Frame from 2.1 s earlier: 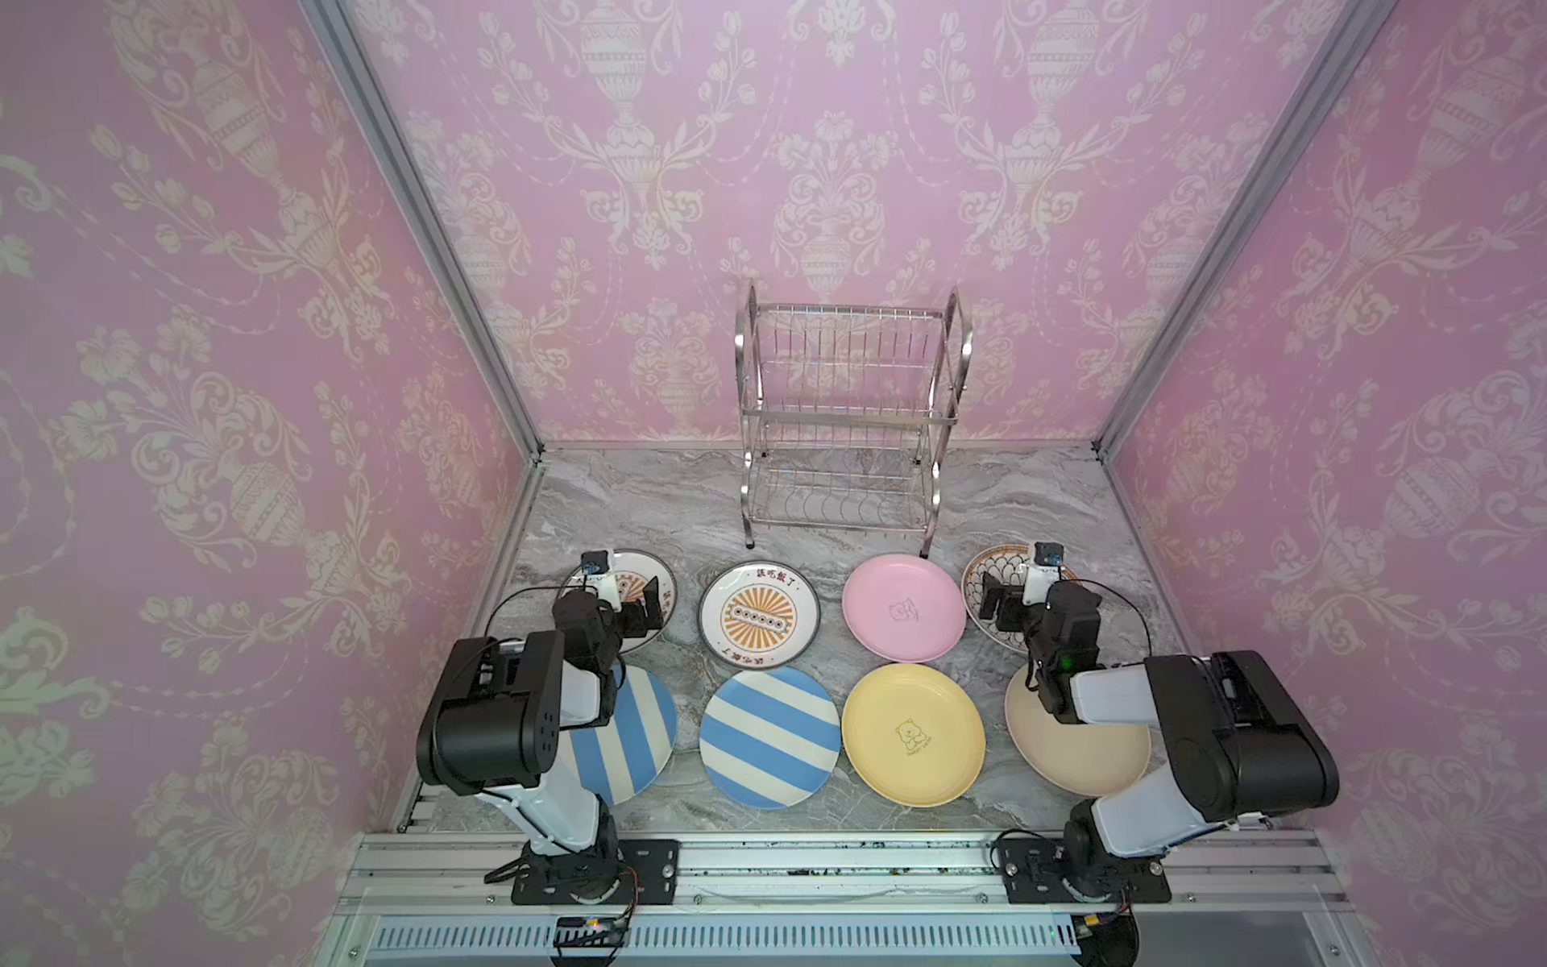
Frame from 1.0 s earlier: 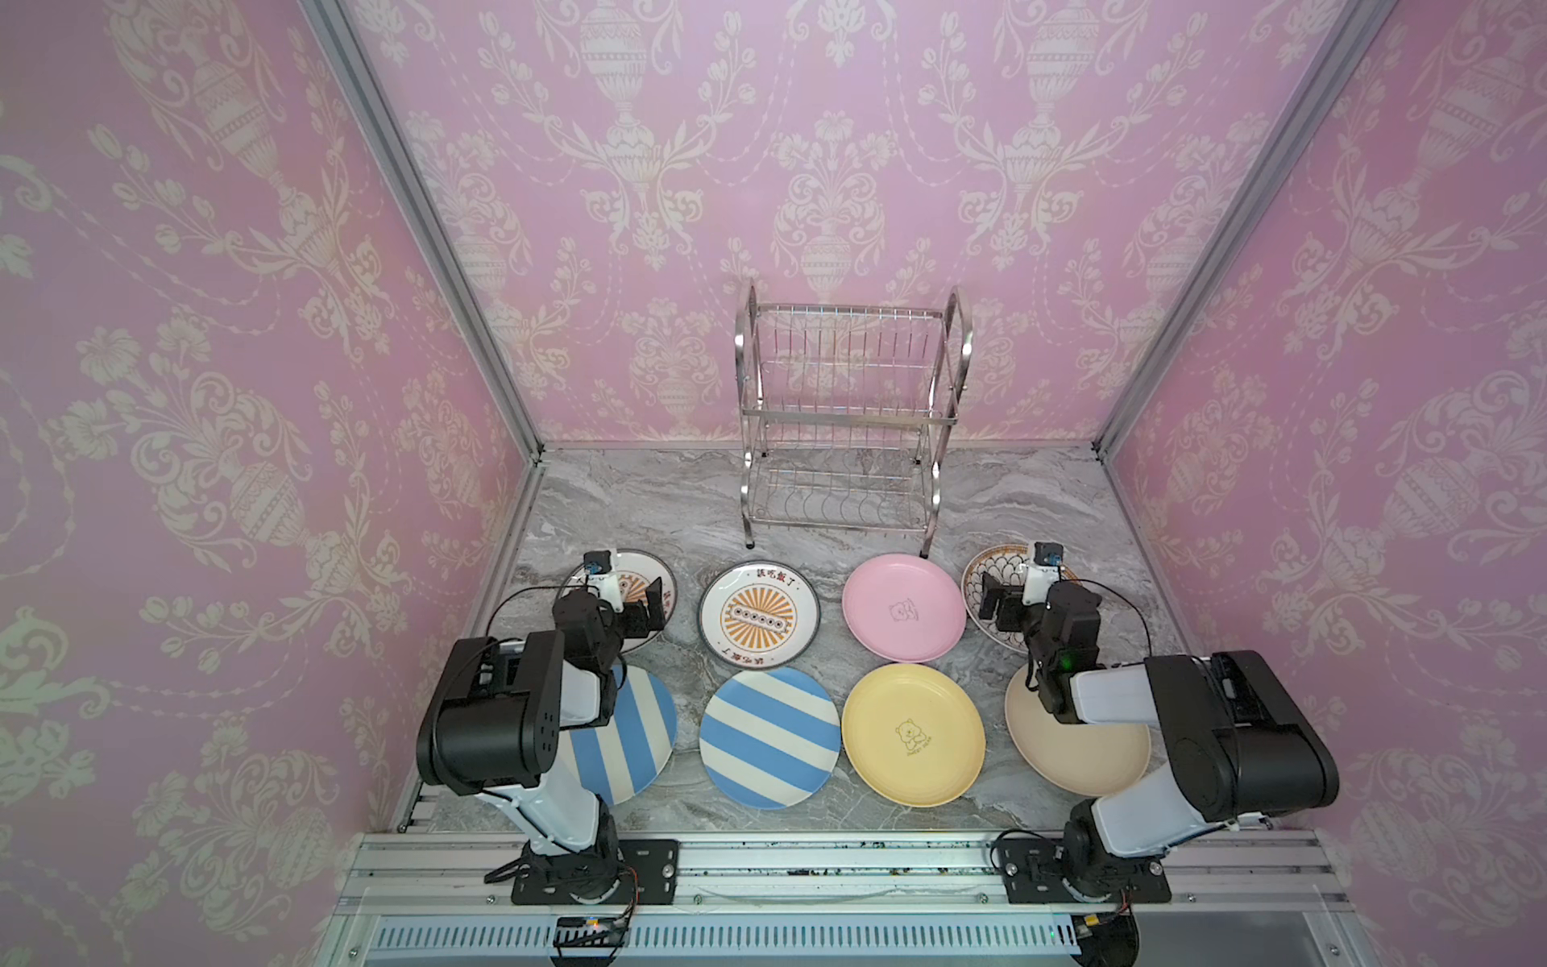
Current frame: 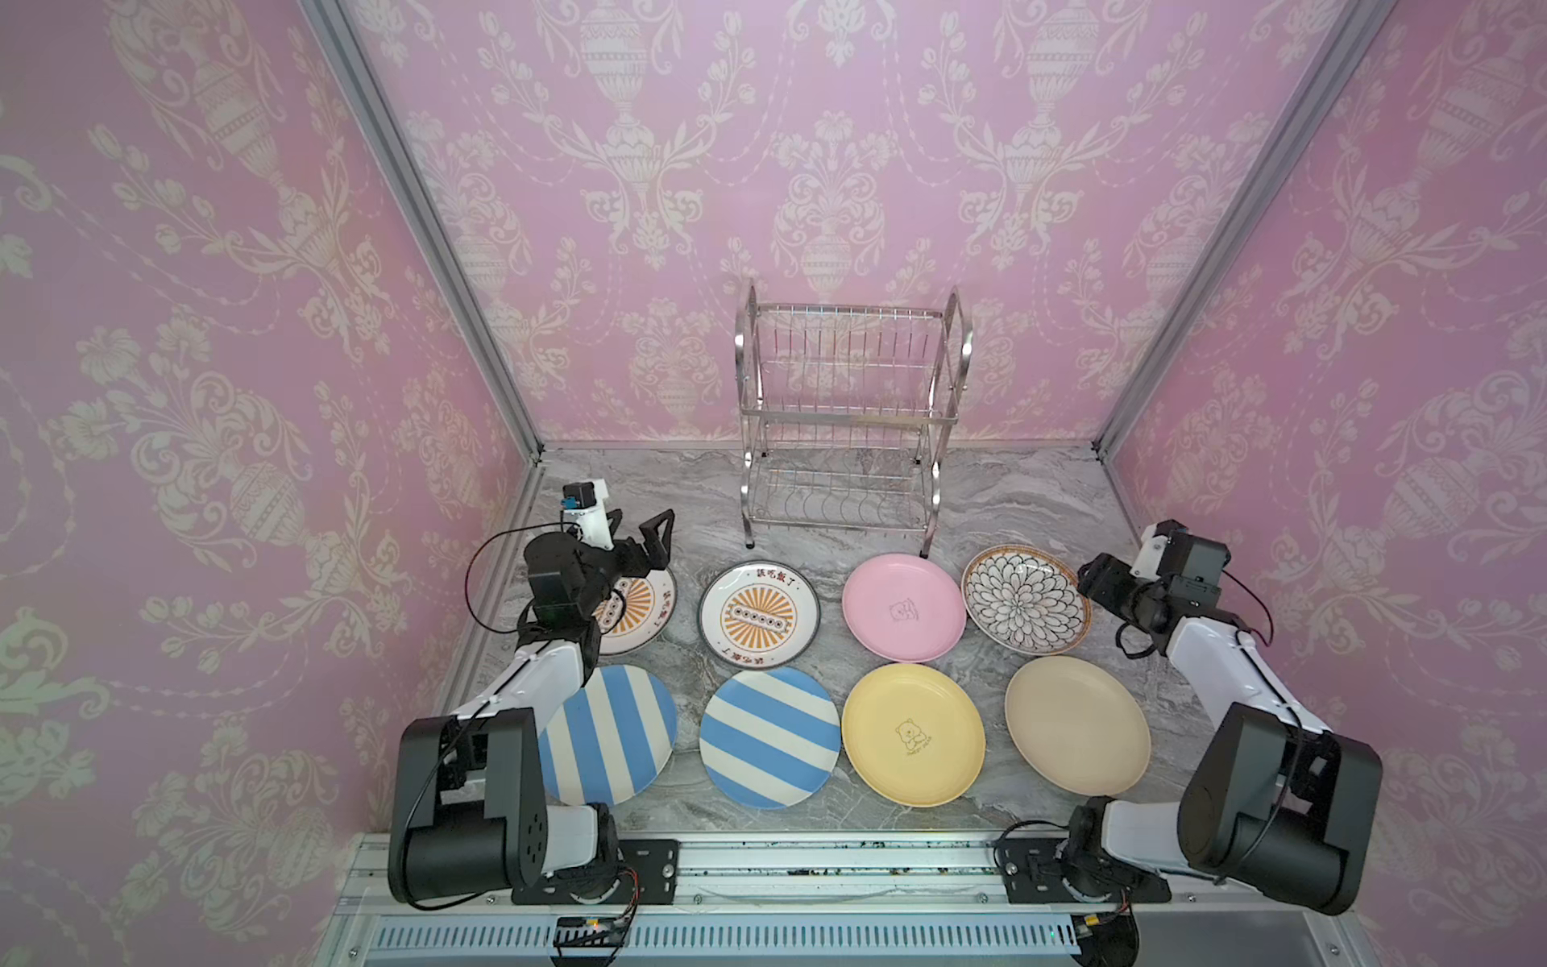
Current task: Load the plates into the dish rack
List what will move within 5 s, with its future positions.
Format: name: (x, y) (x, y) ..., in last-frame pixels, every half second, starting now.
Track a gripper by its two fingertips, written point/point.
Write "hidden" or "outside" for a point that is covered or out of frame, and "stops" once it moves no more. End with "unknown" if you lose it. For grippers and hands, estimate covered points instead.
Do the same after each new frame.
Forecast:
black-and-white petal-patterned plate: (1025, 600) (1027, 600) (1027, 600) (1027, 600) (1027, 600) (1026, 596) (1023, 590) (1047, 592) (1074, 558) (1049, 528) (1036, 496)
robot's left gripper: (622, 513)/(672, 514) (639, 505)/(683, 506) (639, 498)/(683, 500) (640, 493)/(684, 494) (648, 491)/(689, 494) (654, 487)/(693, 492) (655, 476)/(694, 479) (664, 436)/(702, 441) (709, 415)/(740, 425) (729, 424)/(760, 438) (748, 432)/(780, 451)
robot's right gripper: (1080, 570)/(1116, 591) (1062, 593)/(1083, 610) (1080, 586)/(1108, 606) (1072, 606)/(1095, 624) (1071, 608)/(1087, 621) (1071, 612)/(1080, 619) (1073, 607)/(1076, 610) (1103, 606)/(1106, 607) (1141, 566)/(1144, 568) (1118, 522)/(1122, 523) (1112, 493)/(1116, 494)

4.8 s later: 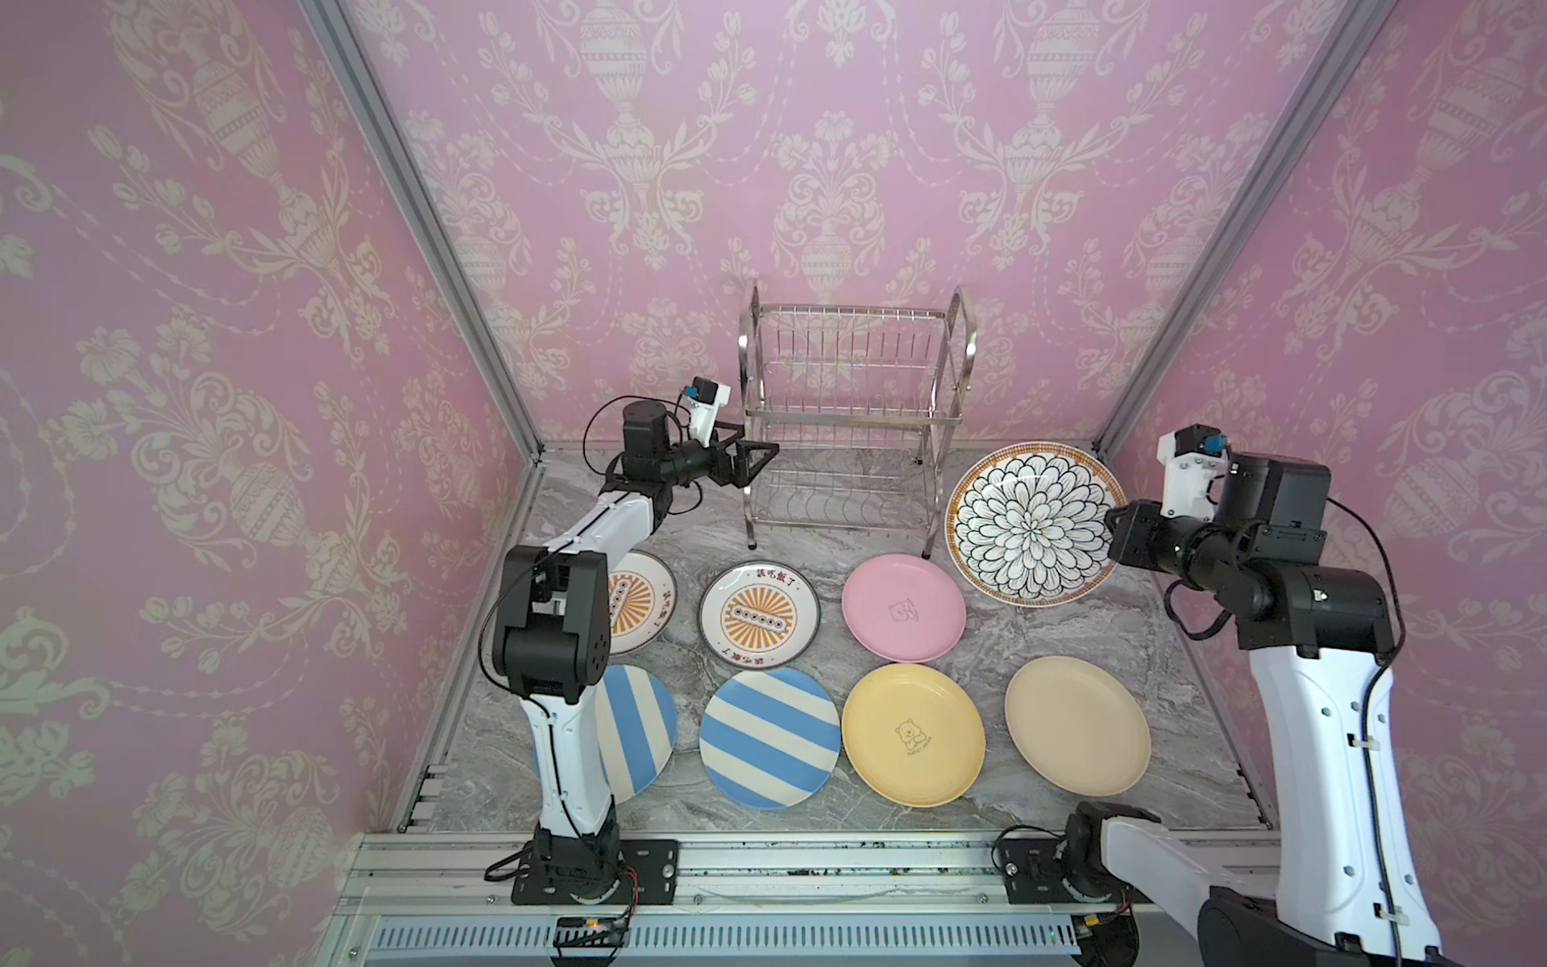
black-and-white petal-patterned plate: (1034, 522) (1039, 445) (1019, 368) (977, 309) (966, 299) (952, 309) (952, 320) (952, 330) stops
robot's left gripper: (746, 429)/(777, 447) (761, 442)/(792, 463) (762, 453)/(792, 474) (726, 445)/(757, 455) (699, 437)/(726, 442) stops
robot's right gripper: (1109, 514)/(1112, 515) (1135, 434)/(1139, 435) (1087, 351)/(1091, 351) (1039, 285)/(1044, 285) (1018, 275)/(1023, 274) (978, 287)/(982, 286) (984, 283)/(988, 282) (969, 299)/(972, 298) (971, 308)/(976, 306) (967, 302)/(986, 297) (964, 297)/(1007, 286)

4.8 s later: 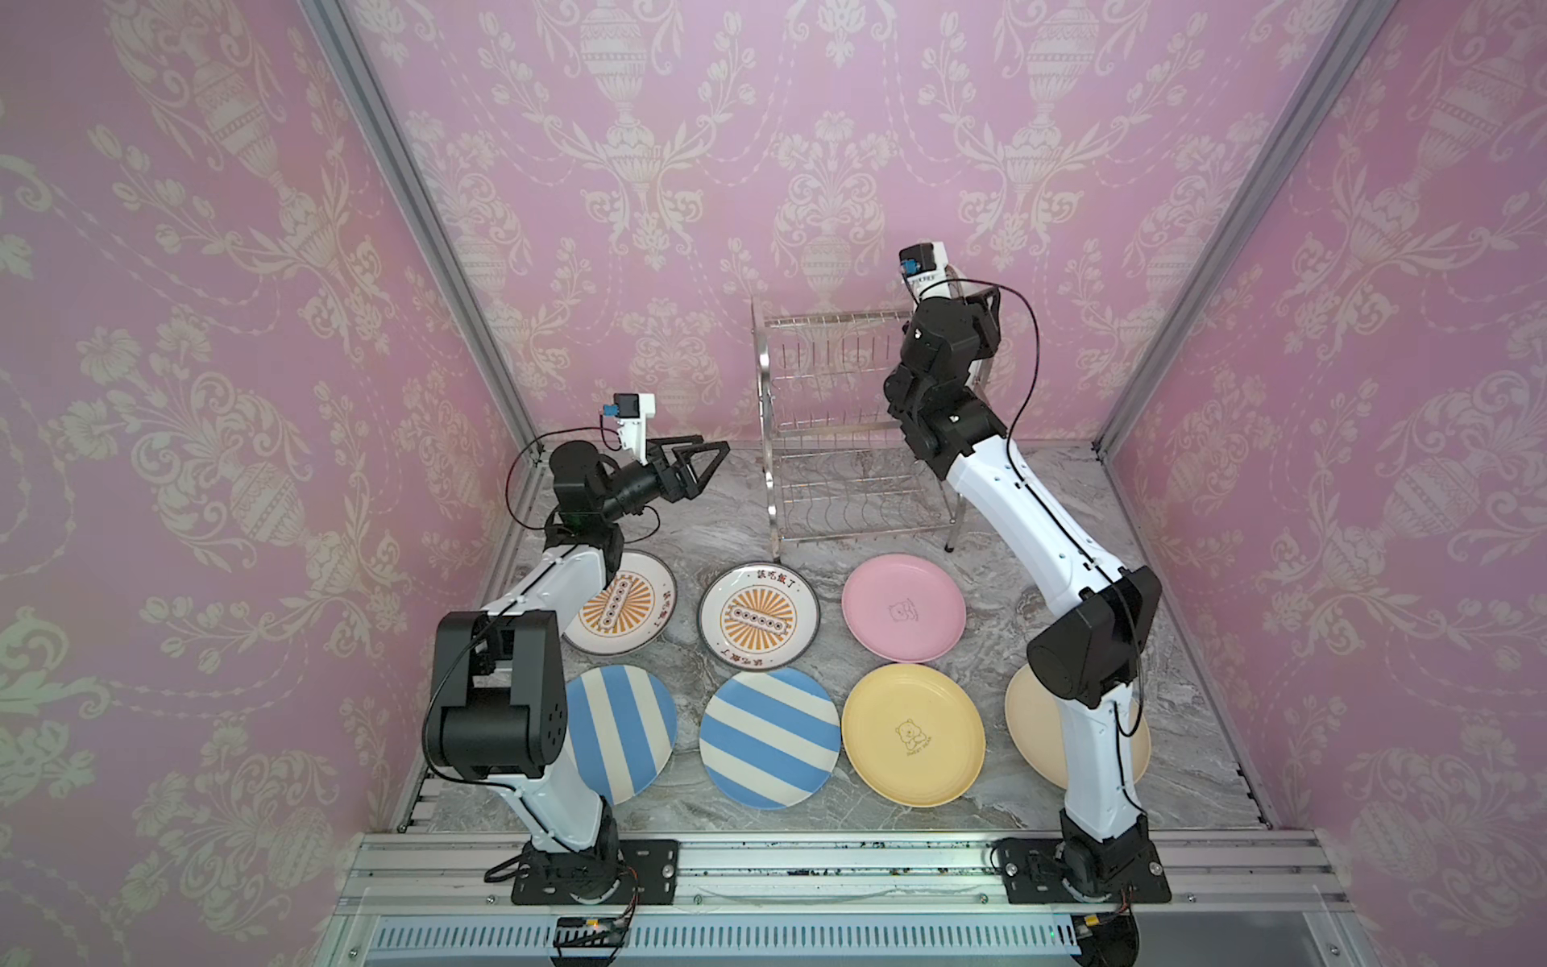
robot's left gripper: (700, 439)/(726, 446) (700, 448)/(730, 456) (694, 468)/(733, 476) (684, 464)/(727, 471) (695, 477)/(741, 483) (700, 499)/(750, 504) (703, 511)/(752, 517) (707, 521)/(755, 528) stops
robot's right gripper: (967, 298)/(998, 290) (957, 297)/(1014, 284) (940, 311)/(1008, 296) (985, 361)/(1069, 349) (1021, 541)/(1096, 538) (980, 646)/(1037, 649) (983, 641)/(1028, 653) (973, 627)/(1006, 643) (971, 619)/(1003, 636) (961, 616)/(990, 632) (951, 619)/(973, 632)

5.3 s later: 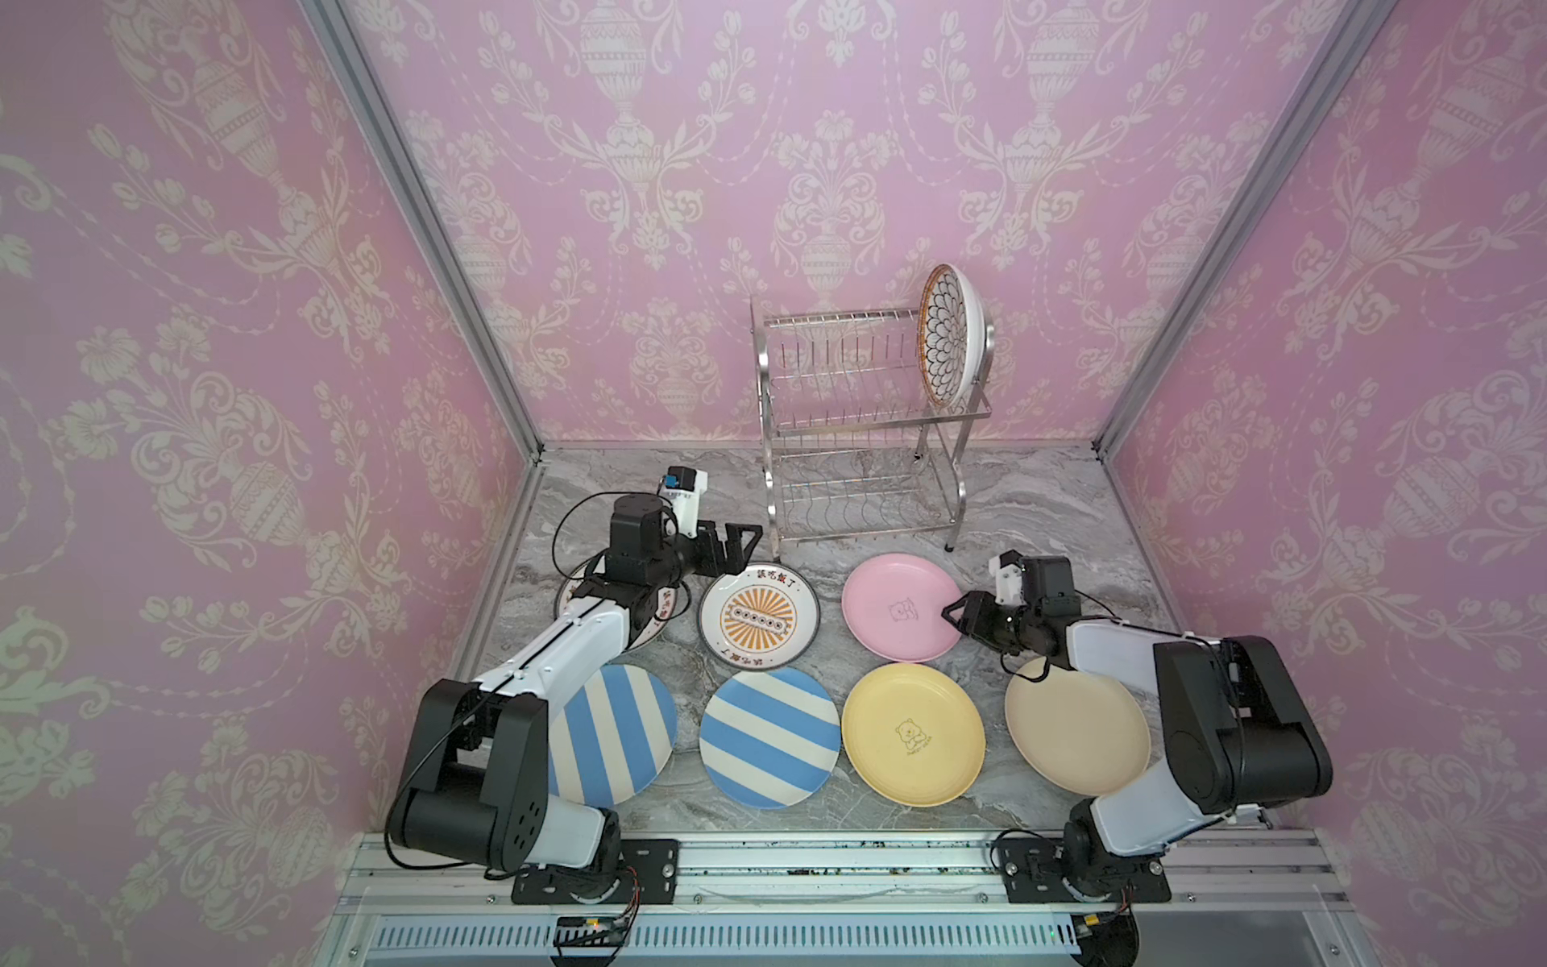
pink plate: (904, 607) (904, 607) (904, 606) (909, 597) (947, 592) (1046, 541) (1064, 389) (996, 312) (936, 280) (920, 298) (916, 316)
robot's left gripper: (715, 526)/(761, 531) (715, 516)/(761, 522) (717, 511)/(763, 518) (721, 504)/(766, 513) (721, 503)/(765, 513) (725, 478)/(769, 490) (736, 471)/(777, 485) stops
robot's right gripper: (944, 613)/(963, 624) (943, 611)/(956, 618) (950, 610)/(956, 613) (959, 609)/(961, 610) (1010, 604)/(1012, 604) (1132, 547)/(1135, 548) (1158, 380)/(1162, 381) (1049, 281)/(1053, 280) (993, 261)/(996, 261) (948, 265)/(950, 264) (942, 278)/(945, 277)

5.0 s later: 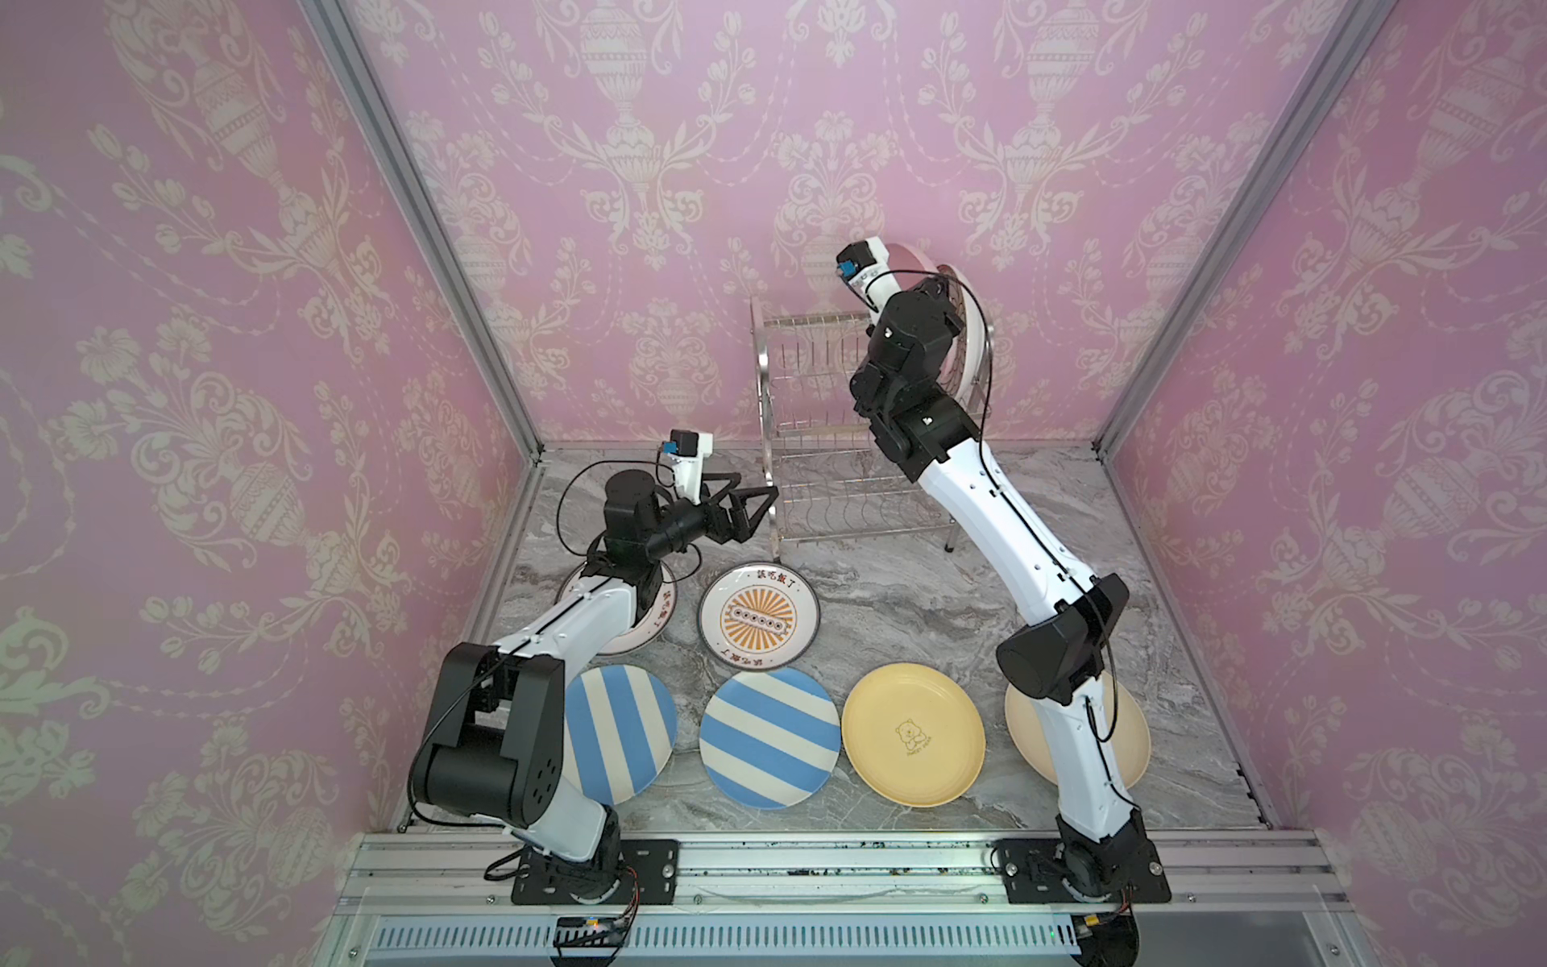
black-and-white petal-patterned plate: (952, 336) (952, 336) (952, 336) (955, 336) (958, 334) (960, 334) (957, 336) (960, 336) (972, 334) (980, 334) (989, 335)
pink plate: (916, 317) (917, 321) (920, 318) (924, 313) (927, 305) (928, 302) (923, 319) (931, 326) (945, 326) (958, 320) (971, 314)
chrome wire dish rack: (868, 423) (868, 423) (868, 423) (868, 423) (870, 423) (870, 423) (868, 423) (868, 423) (882, 423) (890, 428) (898, 433)
robot's left gripper: (739, 477)/(775, 491) (741, 478)/(776, 492) (741, 478)/(776, 493) (743, 479)/(777, 493) (741, 477)/(775, 492) (739, 474)/(772, 489) (739, 471)/(774, 487) (758, 454)/(794, 475) (779, 456)/(815, 479) (811, 479)/(845, 507) (821, 498)/(854, 527)
robot's right gripper: (943, 279)/(945, 278) (940, 280)/(941, 279) (949, 275)/(951, 274) (953, 274)/(955, 272) (959, 266)/(961, 265) (959, 264)/(961, 263) (949, 283)/(951, 282) (954, 293)/(956, 292) (971, 296)/(973, 294) (1000, 289)/(1002, 288) (1011, 268)/(1014, 266)

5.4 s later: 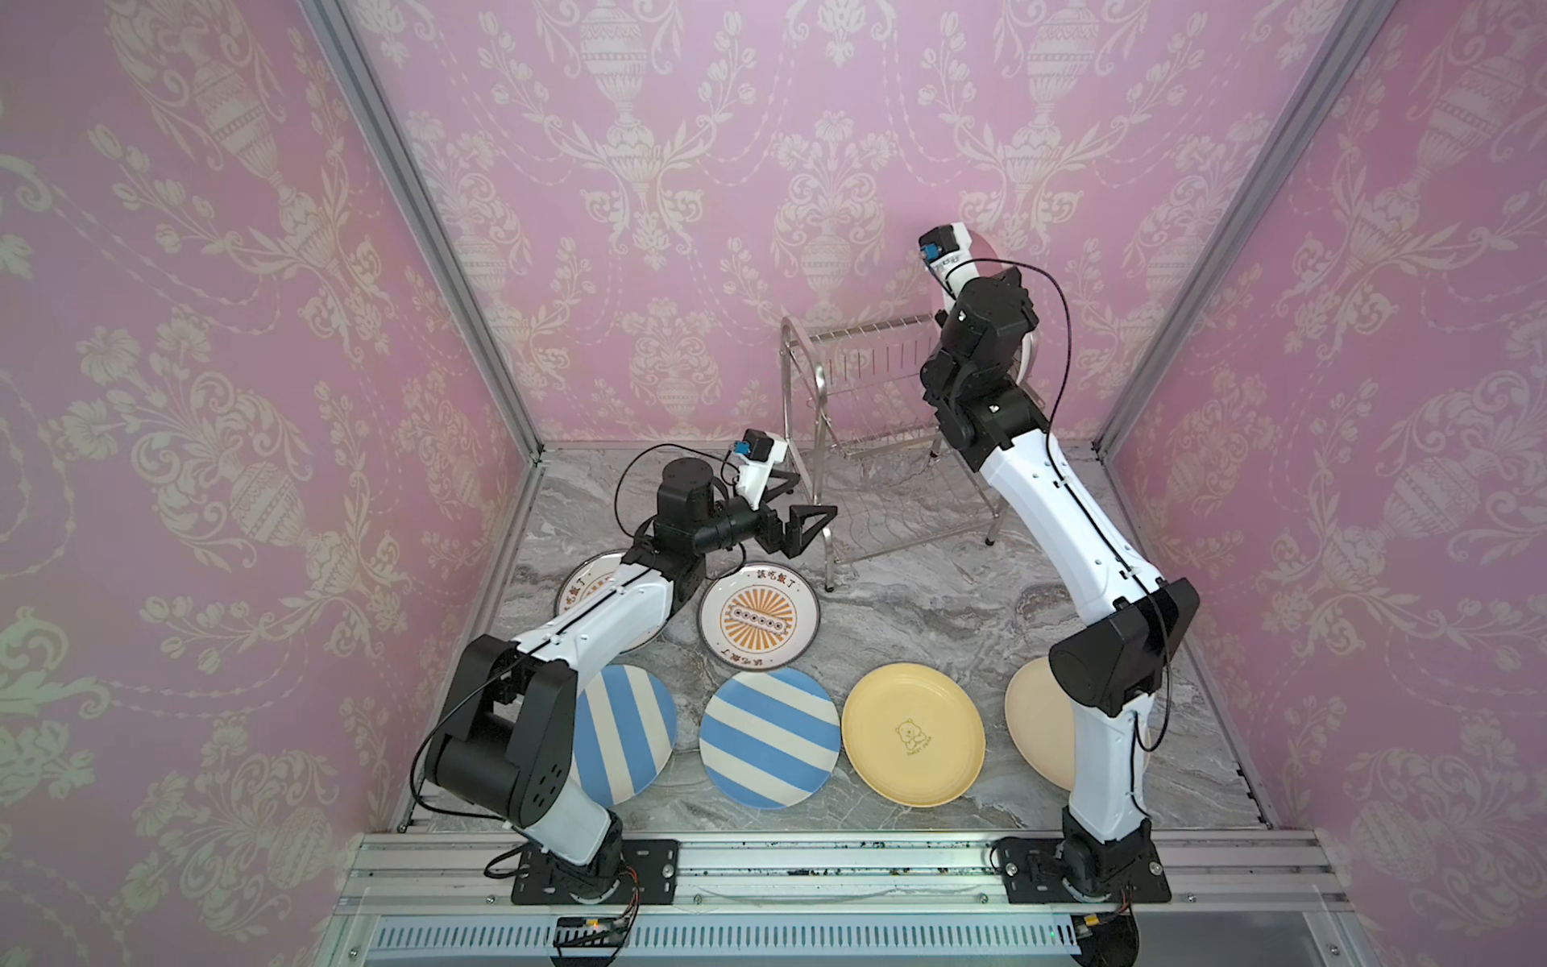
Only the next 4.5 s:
pink plate: (981, 309) (976, 320) (976, 328) (975, 335) stops
robot's left gripper: (798, 479)/(834, 510) (790, 482)/(827, 512) (784, 481)/(821, 510) (784, 481)/(821, 510) (782, 485)/(820, 514) (781, 484)/(819, 513) (761, 485)/(804, 508) (704, 499)/(755, 504) (689, 543)/(738, 541) (686, 573)/(733, 567)
robot's right gripper: (1014, 272)/(1016, 271) (1009, 286)/(1012, 285) (1006, 294)/(1009, 293) (1004, 304)/(1013, 299) (985, 308)/(1011, 295) (994, 303)/(1040, 281) (994, 338)/(1063, 315) (931, 618)/(976, 615) (873, 689)/(913, 690) (813, 647)/(843, 654)

